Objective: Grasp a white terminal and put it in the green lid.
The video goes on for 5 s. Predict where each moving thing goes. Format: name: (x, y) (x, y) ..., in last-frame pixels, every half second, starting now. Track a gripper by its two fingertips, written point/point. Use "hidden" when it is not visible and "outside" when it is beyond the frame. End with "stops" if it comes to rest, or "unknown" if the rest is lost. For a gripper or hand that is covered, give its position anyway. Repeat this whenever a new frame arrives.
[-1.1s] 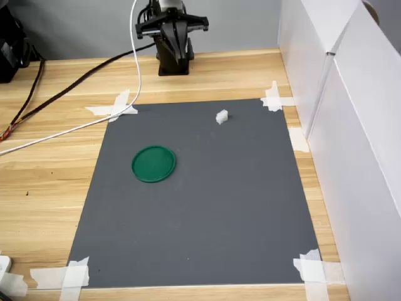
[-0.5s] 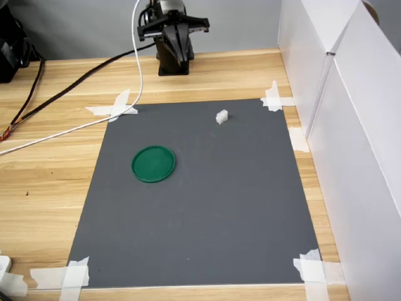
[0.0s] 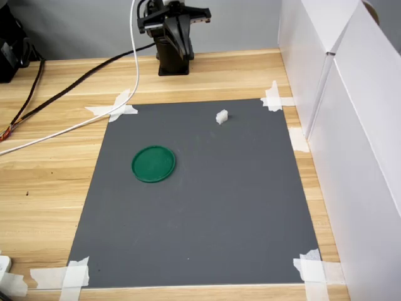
gripper: (188, 59)/(188, 59) (191, 53)/(191, 53) (199, 59)/(199, 59) (222, 65)/(221, 65) (230, 62)/(215, 81) (232, 72)/(213, 95) (225, 87)/(207, 109) (230, 93)/(213, 113) (230, 103)/(214, 124) (227, 108)/(217, 121) (227, 106)/(220, 115)

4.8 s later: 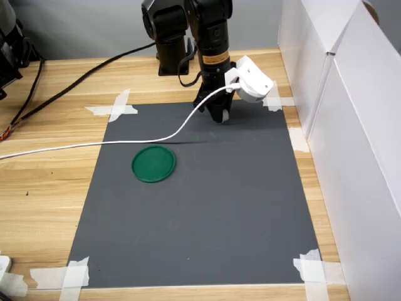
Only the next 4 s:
white terminal: (223, 115) (201, 116) (178, 121) (153, 143) (151, 150) (154, 156) stops
gripper: (226, 110)/(218, 119) (234, 94)/(227, 105) (178, 114)/(166, 123) (160, 139)/(148, 148) (157, 145)/(145, 155) (159, 145)/(140, 161) (161, 137)/(145, 146) (133, 17)/(133, 17) outside

